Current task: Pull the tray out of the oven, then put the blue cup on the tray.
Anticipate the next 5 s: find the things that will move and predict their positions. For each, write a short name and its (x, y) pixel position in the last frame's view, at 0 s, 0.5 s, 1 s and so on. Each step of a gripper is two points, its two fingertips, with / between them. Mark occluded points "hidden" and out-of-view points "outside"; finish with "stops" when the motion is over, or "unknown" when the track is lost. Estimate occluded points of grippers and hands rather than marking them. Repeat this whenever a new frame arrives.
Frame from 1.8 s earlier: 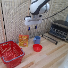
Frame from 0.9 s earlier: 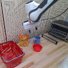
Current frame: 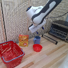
gripper: (43, 29)/(38, 33) (47, 28)/(43, 32) (49, 28)/(45, 32) (49, 27)/(45, 32) (52, 27)/(48, 31) (54, 27)/(51, 31) (57, 29)/(54, 33) (58, 29)/(55, 33) (59, 29)/(56, 33) (58, 29)/(56, 31) (58, 30)/(57, 30)

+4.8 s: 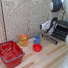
wire oven tray: (61, 30) (61, 30) (61, 30) (60, 30) (60, 30) (59, 31) (58, 31) (57, 32) (56, 32) (56, 33) (56, 33)
gripper: (58, 30)/(57, 30) (57, 30)/(57, 31) (57, 30)/(57, 30) (56, 31)/(56, 31) (55, 31)/(55, 31) (53, 32)/(53, 32) (51, 33)/(51, 33) (49, 34)/(48, 34) (49, 32)/(47, 35) (49, 30)/(46, 34) (48, 28)/(45, 32)

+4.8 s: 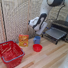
blue cup: (37, 40) (37, 40) (37, 40) (37, 40) (37, 40) (37, 40) (37, 40) (37, 40) (38, 40) (39, 40) (39, 39)
gripper: (48, 29)/(45, 33) (48, 27)/(45, 32) (49, 26)/(45, 30) (48, 27)/(43, 31) (45, 29)/(40, 31) (43, 29)/(38, 31) (45, 30)/(40, 32) (45, 35)/(40, 36) (46, 38)/(40, 39) (44, 38)/(41, 39) (42, 38)/(42, 38)

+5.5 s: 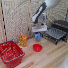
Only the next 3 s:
blue cup: (38, 36) (40, 30) (44, 24) (49, 22) (52, 24) (53, 26) (53, 28)
gripper: (41, 35)/(41, 35) (43, 29)/(43, 29) (48, 22)/(48, 22) (53, 21)/(53, 21) (56, 23)/(56, 23) (57, 25)/(57, 25) (57, 28)/(57, 28)

